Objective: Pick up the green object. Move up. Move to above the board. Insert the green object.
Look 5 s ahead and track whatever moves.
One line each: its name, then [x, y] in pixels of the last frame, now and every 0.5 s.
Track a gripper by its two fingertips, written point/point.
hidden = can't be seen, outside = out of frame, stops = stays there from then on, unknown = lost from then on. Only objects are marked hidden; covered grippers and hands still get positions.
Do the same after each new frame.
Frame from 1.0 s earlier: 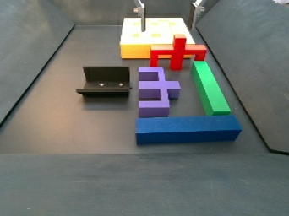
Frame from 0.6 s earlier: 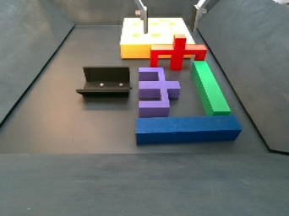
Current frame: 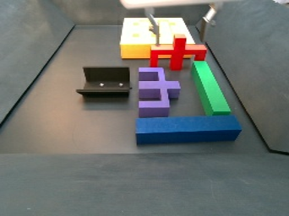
green bar: [209, 91] [209, 91] [209, 91] [209, 91] [209, 91] [209, 91] [210, 90] [210, 90] [208, 88] [206, 86] [212, 62]
gripper: [158, 43]/[199, 40] [180, 57]/[216, 55] [187, 68]/[221, 67] [186, 78]/[218, 78] [187, 82]/[219, 81] [189, 84]/[221, 83] [190, 86]/[222, 85] [198, 84]/[212, 84] [196, 82]/[210, 82] [194, 80]/[208, 80] [196, 68]/[211, 67]

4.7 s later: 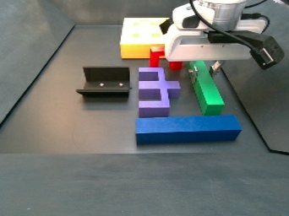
green bar: [205, 85] [216, 46] [224, 23] hidden hidden hidden hidden hidden [164, 7] [170, 21] [169, 25]
gripper: [193, 80]/[207, 80] [197, 59]/[212, 59] outside outside outside outside outside outside [157, 6]/[168, 6] [163, 18]/[173, 17] [162, 22]/[172, 22]

